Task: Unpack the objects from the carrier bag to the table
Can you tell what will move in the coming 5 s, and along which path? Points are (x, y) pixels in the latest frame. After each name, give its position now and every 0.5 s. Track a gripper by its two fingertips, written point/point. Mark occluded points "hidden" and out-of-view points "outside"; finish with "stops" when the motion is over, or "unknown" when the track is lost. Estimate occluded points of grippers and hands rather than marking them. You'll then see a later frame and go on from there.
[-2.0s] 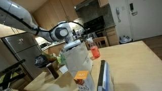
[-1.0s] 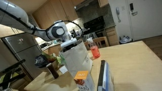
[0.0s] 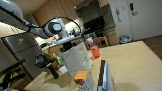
gripper: (76, 53)/(68, 57) (76, 52)/(67, 56) (74, 52)/(66, 56) (71, 52)/(63, 56) (71, 52)/(63, 56) (72, 52)/(64, 56) (76, 53)/(67, 56) (79, 55)/(70, 58) (80, 56)/(71, 60) stops

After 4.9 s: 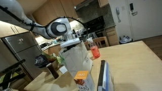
gripper: (80, 57)/(71, 60) (80, 59)/(71, 62) (81, 59)/(71, 62) (81, 59)/(71, 63) (80, 54)/(71, 58) (78, 54)/(70, 58) (79, 58)/(71, 62) (80, 59)/(72, 62) (81, 59)/(73, 63) (81, 60)/(73, 63) (82, 61)/(73, 64)

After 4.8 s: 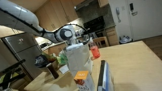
gripper: (82, 61)/(73, 63) (82, 62)/(73, 64) (82, 64)/(73, 65) (82, 65)/(73, 67) (82, 63)/(73, 65) (83, 59)/(74, 62) (84, 55)/(76, 58) (85, 54)/(78, 58) (87, 55)/(79, 59) (87, 55)/(79, 59) (88, 56)/(81, 60)

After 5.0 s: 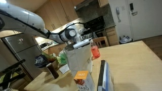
gripper: (88, 56)/(81, 60) (90, 56)/(82, 60) (91, 56)/(83, 60) (90, 56)/(82, 60) (88, 57)/(80, 60) (86, 57)/(79, 61) (85, 57)/(77, 61) (84, 58)/(76, 61) (84, 58)/(76, 61) (83, 57)/(75, 61) (81, 58)/(76, 61)

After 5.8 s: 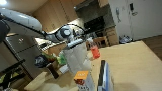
small cream cardboard box: hidden hidden hidden hidden hidden (73, 44) (73, 39) (80, 31) (90, 43) (89, 48) (88, 51)
gripper: (79, 58)/(79, 58) (80, 57)/(79, 57) (78, 51)/(78, 51) (75, 47)/(75, 47) (70, 39)/(69, 40) (68, 39)/(67, 39) (68, 34)/(67, 35) (74, 25)/(73, 26) (85, 37)/(85, 38) (88, 44)/(88, 44) (86, 46)/(85, 46)

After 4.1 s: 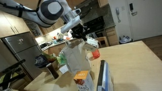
small cream cardboard box: (91, 44) (89, 48) (87, 51) (88, 56) (92, 62) (97, 66) (99, 66) (100, 65) stops
gripper: (87, 40)/(86, 40) (88, 44)/(88, 44) (85, 46)/(85, 47) (86, 51)/(85, 52) (90, 57)/(89, 57) (97, 61)/(96, 62) (99, 62)/(97, 62) (107, 59)/(99, 61) (108, 41)/(98, 49) (94, 24)/(88, 35) (81, 25)/(76, 35)

